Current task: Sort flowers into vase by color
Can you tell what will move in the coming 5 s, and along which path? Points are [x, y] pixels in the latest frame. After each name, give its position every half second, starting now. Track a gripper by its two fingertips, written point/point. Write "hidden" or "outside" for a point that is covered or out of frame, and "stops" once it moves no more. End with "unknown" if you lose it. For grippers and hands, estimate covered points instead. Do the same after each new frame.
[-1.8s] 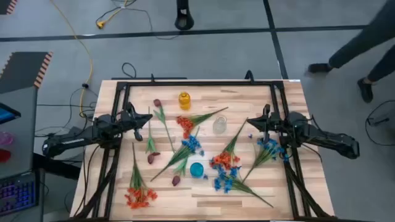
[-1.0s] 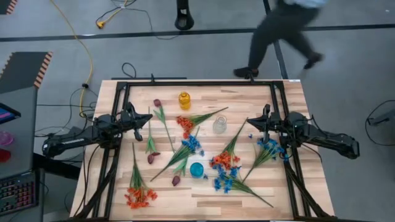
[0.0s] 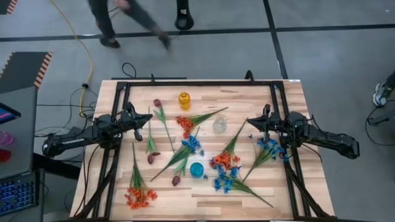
robot's right gripper: [247, 121]/[247, 120] [249, 120]/[249, 117] [255, 119]/[254, 110] [253, 121]/[250, 114] [234, 138]/[239, 137] [233, 159]/[243, 161] [246, 166]/[256, 169] [252, 162]/[262, 165] [254, 160]/[264, 164] stops

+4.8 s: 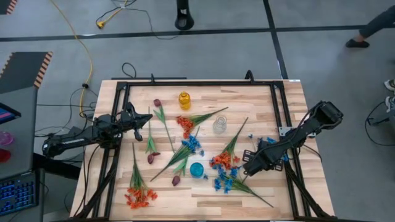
blue flower bunch: [265, 155] [262, 154] [259, 152] [256, 140] [258, 113] [250, 103] [235, 102] [221, 102] [222, 107] [219, 109] [218, 110]
robot's right gripper: [255, 161]/[265, 164] [255, 161]/[265, 164] [258, 160]/[259, 160] [255, 151]/[256, 151] [249, 117]/[250, 117] [241, 103]/[242, 103] [219, 102]/[219, 102] [218, 105]/[218, 105] [217, 111]/[217, 111] stops

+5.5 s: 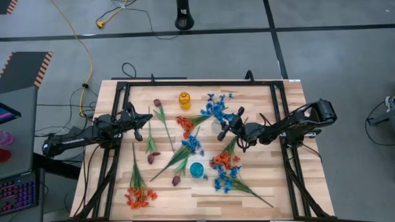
purple tulip: [163, 120] [163, 120] [163, 120] [163, 120] [163, 120] [163, 120] [163, 120] [163, 120] [163, 117] [163, 112] [163, 106]
robot's left gripper: [153, 116]/[153, 116] [153, 116]/[153, 116] [153, 116]/[153, 116] [151, 113]/[153, 116] [154, 108]/[157, 112] [160, 114]/[164, 117] [159, 117]/[165, 119] [159, 117]/[165, 117] [160, 117]/[164, 117] [161, 115]/[161, 115] [162, 109]/[162, 109]
robot's right gripper: [215, 115]/[217, 112] [218, 116]/[224, 111] [227, 120]/[233, 114] [231, 120]/[237, 114] stops

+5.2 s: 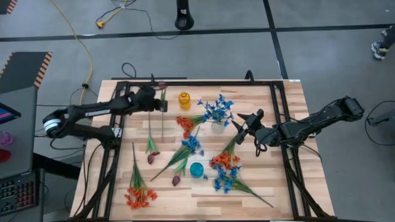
purple tulip: [163, 104] [163, 77] [166, 65] [168, 64] [169, 66] [173, 70] [177, 76] [176, 81] stops
robot's left gripper: [163, 101]/[163, 101] [164, 75]/[164, 75] [169, 67]/[169, 67] [168, 65]/[168, 65] [170, 67]/[170, 67] [174, 72]/[174, 72] [174, 73]/[178, 76] [172, 78]/[177, 84] [166, 80]/[171, 87] stops
robot's right gripper: [232, 121]/[237, 114] [232, 121]/[237, 114] [232, 121]/[237, 114] [232, 121]/[237, 114] [232, 121]/[237, 114] [232, 121]/[237, 114] [232, 121]/[237, 114] [230, 120]/[235, 113] [235, 110]/[239, 104] [231, 107]/[233, 101] [221, 107]/[221, 101]

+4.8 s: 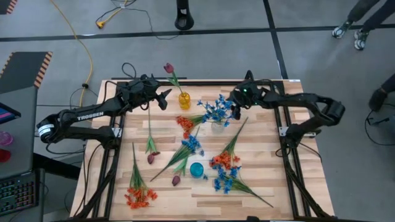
orange flower bunch: [196, 121] [196, 121] [196, 121] [196, 121] [195, 120] [194, 114] [201, 115] [206, 116] stops
robot's right gripper: [224, 107]/[225, 100] [220, 110]/[220, 104] [223, 113]/[222, 107] [222, 110]/[221, 106] [223, 112]/[223, 109] [225, 111]/[225, 111] [229, 109]/[229, 109] [239, 106]/[239, 106] [233, 104]/[233, 102] [228, 113]/[228, 107] [227, 114]/[226, 109]

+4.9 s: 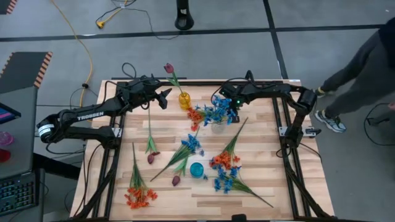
orange flower bunch: [206, 115] [207, 113] [209, 114] [220, 106] [226, 93] [225, 58] [219, 58] [208, 80] [195, 119] [186, 135] [179, 134]
robot's left gripper: [166, 83]/[171, 88] [166, 83]/[171, 88] [166, 83]/[171, 88] [166, 83]/[171, 88] [166, 83]/[171, 88] [167, 81]/[172, 87] [175, 82]/[178, 90] [181, 98]/[182, 108] [182, 115]/[181, 127] [180, 125]/[179, 137] [180, 131]/[178, 143]
robot's right gripper: [226, 115]/[226, 109] [231, 114]/[231, 113] [233, 114]/[233, 114] [244, 109]/[245, 109] [249, 97]/[249, 97] [248, 73]/[248, 72] [238, 73]/[238, 73] [227, 92]/[227, 91] [214, 123]/[214, 122] [191, 139]/[191, 138] [183, 134]/[183, 134]

